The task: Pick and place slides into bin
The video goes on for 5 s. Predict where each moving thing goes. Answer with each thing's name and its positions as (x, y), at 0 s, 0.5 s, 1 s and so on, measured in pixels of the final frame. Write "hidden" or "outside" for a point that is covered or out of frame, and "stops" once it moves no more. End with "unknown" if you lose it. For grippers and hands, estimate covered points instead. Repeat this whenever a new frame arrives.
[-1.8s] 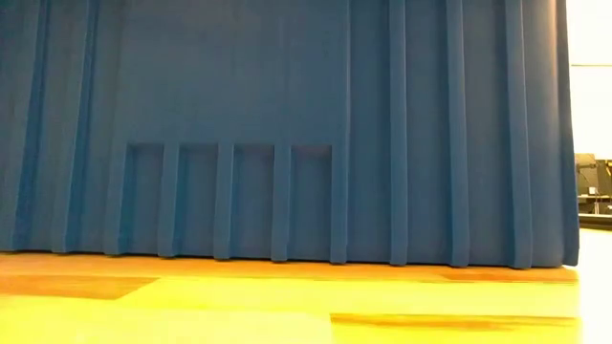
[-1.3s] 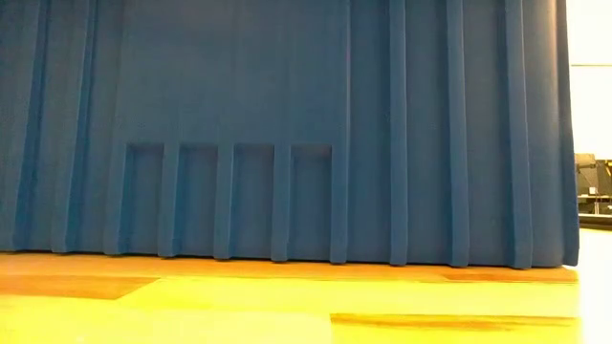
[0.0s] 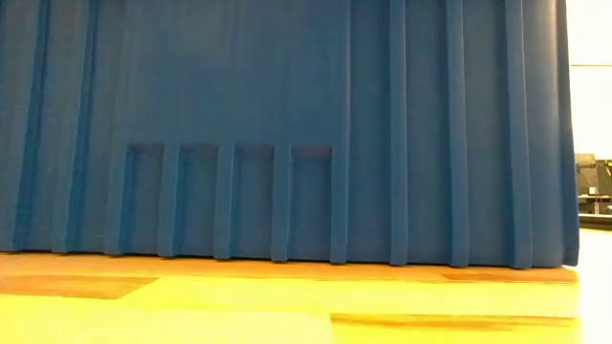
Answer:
blue ribbed plastic bin: (285, 129) (285, 129) (285, 129) (285, 129) (285, 129) (285, 129) (285, 129) (288, 128) (303, 125) (318, 121) (333, 129)

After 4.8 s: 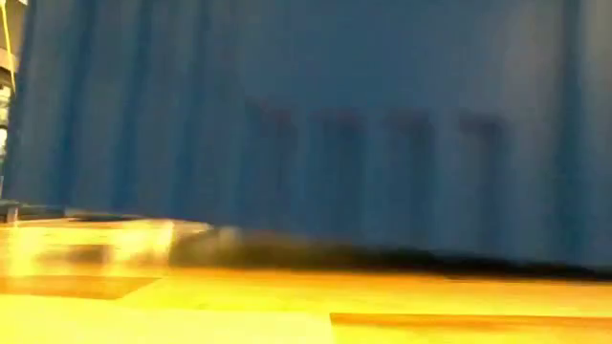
blue ribbed plastic bin: (327, 119) (338, 138) stops

